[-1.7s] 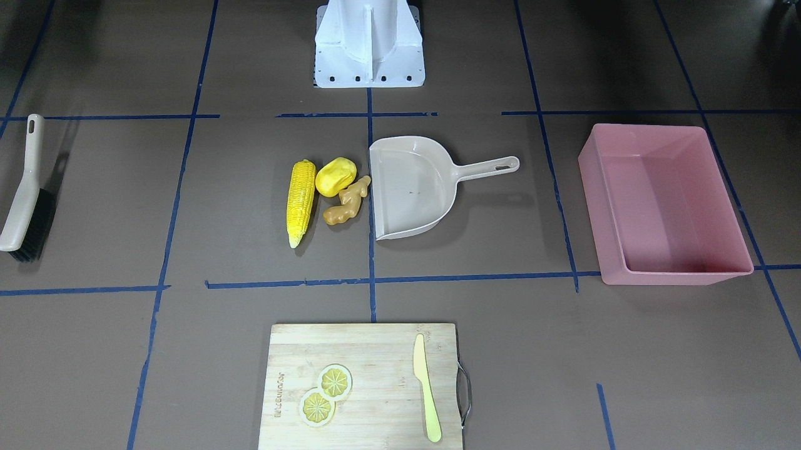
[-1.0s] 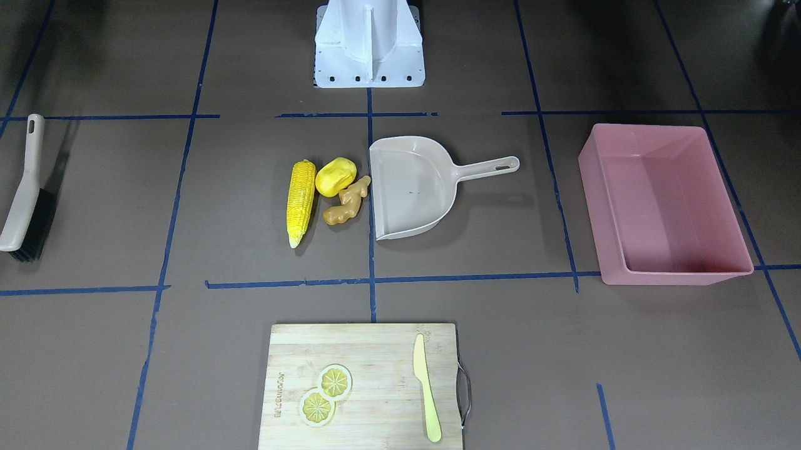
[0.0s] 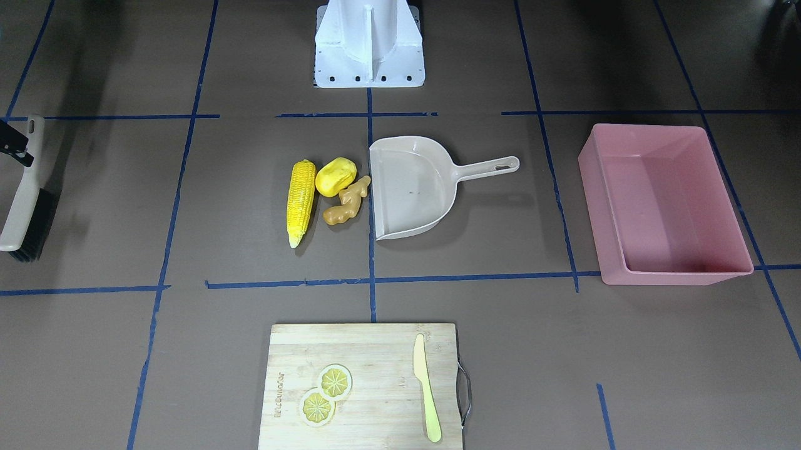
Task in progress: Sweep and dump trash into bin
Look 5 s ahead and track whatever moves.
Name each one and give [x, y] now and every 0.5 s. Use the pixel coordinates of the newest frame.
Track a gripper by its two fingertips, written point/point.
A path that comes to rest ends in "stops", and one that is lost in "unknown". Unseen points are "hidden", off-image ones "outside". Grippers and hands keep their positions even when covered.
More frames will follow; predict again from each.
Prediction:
white brush with black bristles: [26, 199] [26, 199] [33, 200] [43, 201] [53, 202] [78, 206] [116, 212] [140, 212] [151, 209] stops
robot's left gripper: outside outside outside outside outside outside outside/[748, 173] [602, 219]/[571, 175] [503, 200]/[487, 155] [472, 193]/[462, 153] [463, 187]/[455, 148]
robot's right gripper: [21, 164]/outside [49, 166]/[2, 167] [58, 167]/[18, 169] [49, 169]/[36, 170] [60, 167]/[48, 168] [89, 171]/[76, 173] [125, 178]/[111, 180] [155, 179]/[141, 180] [164, 175]/[150, 177] stops

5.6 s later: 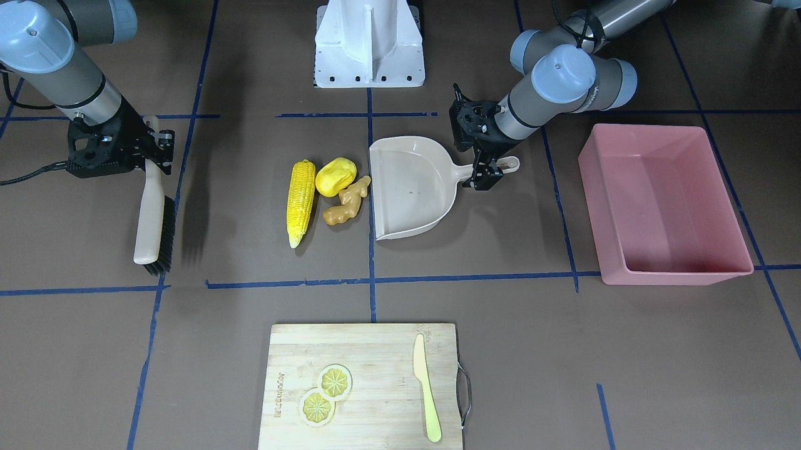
white brush with black bristles: [154, 207] [154, 207] [155, 207] [156, 207] [160, 204] [176, 194] [194, 185] [213, 176] [237, 171] [261, 168] [274, 168]
white dustpan: [423, 185] [426, 187] [428, 190] [432, 193] [437, 196] [432, 189] [427, 189] stops
robot's left gripper: [463, 189]/[455, 151] [462, 190]/[455, 153] [459, 187]/[456, 172] [473, 202]/[470, 188] [475, 200]/[473, 187] [469, 192]/[466, 178] [463, 191]/[461, 178] stops
robot's right gripper: [166, 174]/[152, 176] [166, 174]/[152, 175] [166, 173]/[153, 175] [167, 173]/[154, 175] [170, 171]/[157, 173] [189, 161]/[176, 163] [211, 152]/[198, 153] [222, 146]/[210, 148] [241, 140]/[229, 141] [270, 140]/[259, 140] [287, 143]/[276, 144]

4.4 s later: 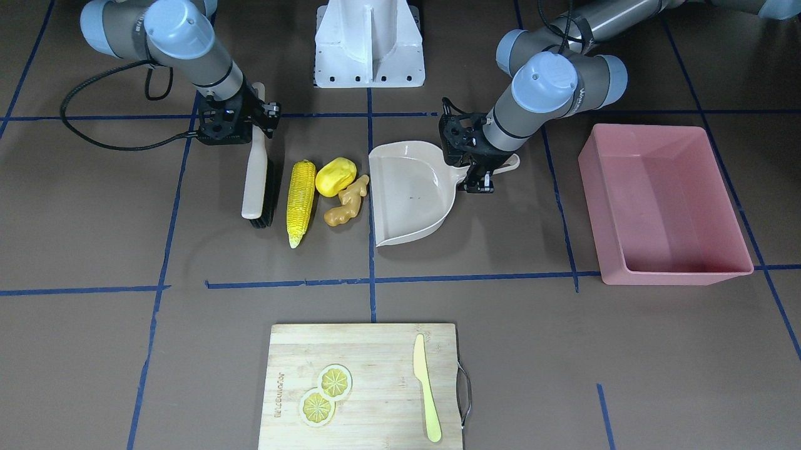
white brush with black bristles: [259, 167] [273, 168] [284, 169] [293, 169] [301, 170] [312, 169] [329, 165] [342, 165] [355, 166] [367, 166] [374, 164]
yellow corn cob: [300, 201] [303, 201] [308, 201] [316, 202] [324, 202] [334, 201] [350, 197] [364, 196] [378, 195] [391, 194] [398, 191]
yellow lemon-like toy food: [335, 176] [338, 176] [342, 176] [348, 175] [354, 174] [362, 172] [378, 166] [391, 165] [405, 164] [417, 163] [423, 164]
tan ginger root: [347, 202] [349, 203] [352, 204] [357, 205] [362, 207] [369, 207] [381, 206] [394, 206] [407, 206] [419, 206] [427, 205]
robot's right gripper: [267, 139]/[256, 139] [285, 144]/[274, 144] [296, 141]/[285, 142] [304, 141]/[293, 142] [314, 144]/[302, 146] [324, 143]/[313, 144] [339, 140]/[328, 142] [355, 147]/[344, 148] [363, 145]/[352, 147] [372, 144]/[361, 146] [377, 143]/[366, 145]

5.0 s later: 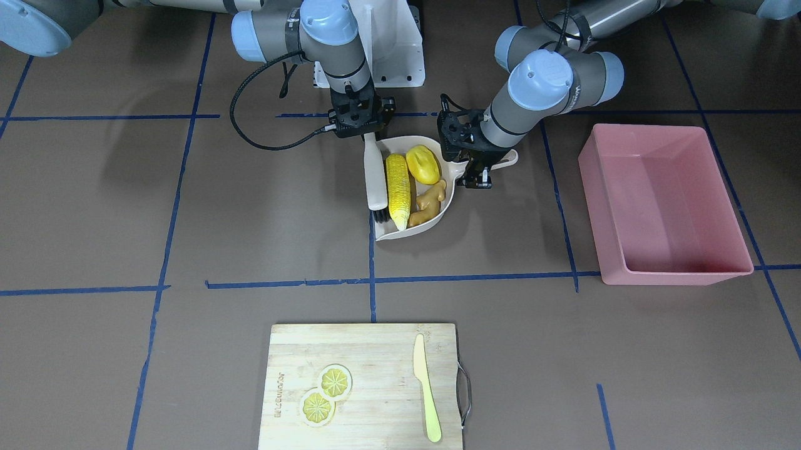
white brush with black bristles: [374, 164] [378, 162] [377, 161] [371, 161] [356, 161] [341, 161] [328, 163] [319, 170] [314, 174] stops
white dustpan: [422, 185] [422, 185] [422, 185] [422, 185] [421, 183] [421, 181] [427, 181] [464, 184] [528, 195] [620, 211] [706, 227]
yellow corn cob: [398, 191] [403, 190] [402, 191] [398, 191] [396, 189] [393, 188] [398, 187] [435, 188] [498, 196] [587, 209] [672, 224]
yellow lemon-like toy food: [423, 164] [426, 164] [426, 164] [425, 164] [423, 163] [421, 162] [425, 161] [462, 161] [523, 168] [608, 182] [686, 194]
tan ginger root: [427, 205] [429, 204] [428, 204] [427, 205] [426, 204] [426, 202] [433, 202] [474, 208] [542, 219] [636, 235] [725, 249]
robot's left gripper: [458, 188]/[456, 174] [458, 188]/[456, 174] [457, 188]/[455, 174] [458, 188]/[455, 174] [458, 188]/[456, 175] [457, 188]/[455, 175] [457, 184]/[454, 170] [489, 186]/[484, 171] [560, 193]/[553, 177] [655, 206]/[646, 189] [748, 217]/[735, 200]
robot's right gripper: [377, 143]/[366, 145] [383, 140]/[372, 142] [380, 141]/[368, 143] [376, 138]/[364, 140] [369, 136]/[358, 137] [358, 132]/[346, 133] [335, 138]/[323, 138] [325, 146]/[313, 146] [320, 149]/[308, 150] stops

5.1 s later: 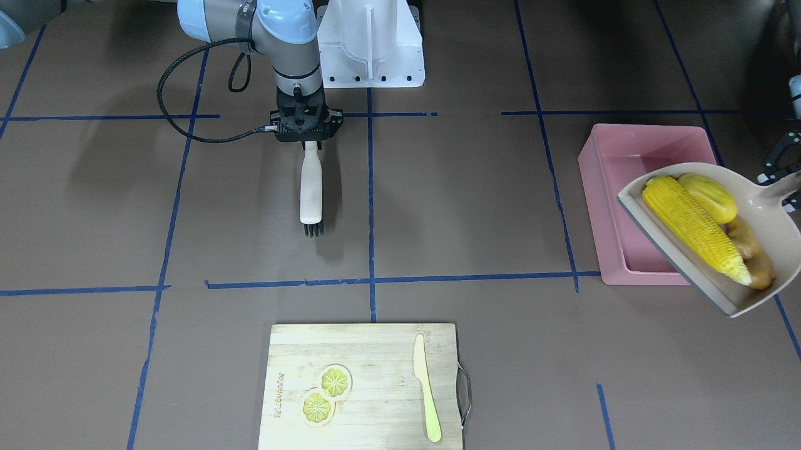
white dustpan: [728, 231] [750, 239] [772, 246] [785, 243] [789, 230] [794, 217] [792, 212] [785, 217] [769, 219] [718, 211] [597, 188]
yellow corn cob: [695, 228] [720, 236] [746, 245] [735, 244] [689, 236] [643, 227] [617, 222] stops
yellow lemon-like toy food: [707, 198] [736, 207] [764, 217] [755, 217] [709, 208] [663, 200] [637, 195] stops
tan ginger root: [748, 252] hidden hidden hidden hidden hidden [640, 244] stops
robot's left gripper: [763, 219]/[749, 203] outside outside outside outside outside outside outside outside [774, 181]/[753, 166] [639, 176]/[627, 160]

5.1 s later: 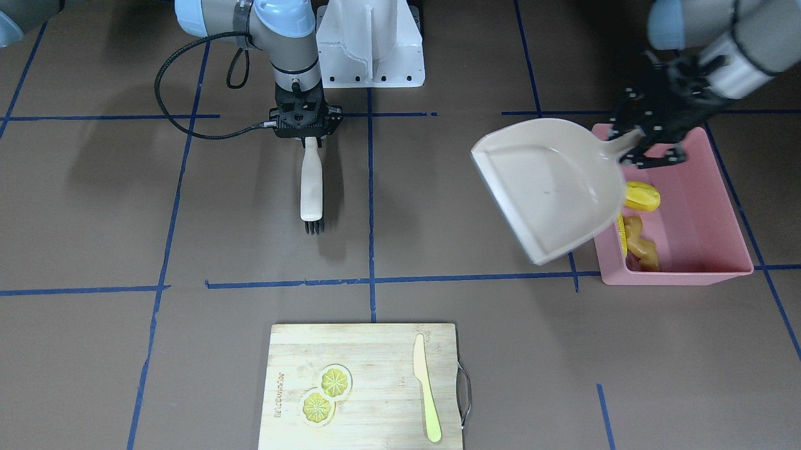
white dustpan: [564, 181] [478, 151] [449, 160] [432, 171] [428, 173] [423, 175] [420, 178] stops
robot's left gripper: [605, 171]/[596, 155] [518, 153]/[514, 137] [481, 162]/[479, 148] [465, 177]/[463, 163] [455, 179]/[453, 166] [449, 184]/[448, 170] [454, 188]/[453, 174] [482, 206]/[476, 176] [522, 212]/[510, 168] [591, 223]/[564, 177] [712, 250]/[663, 212]

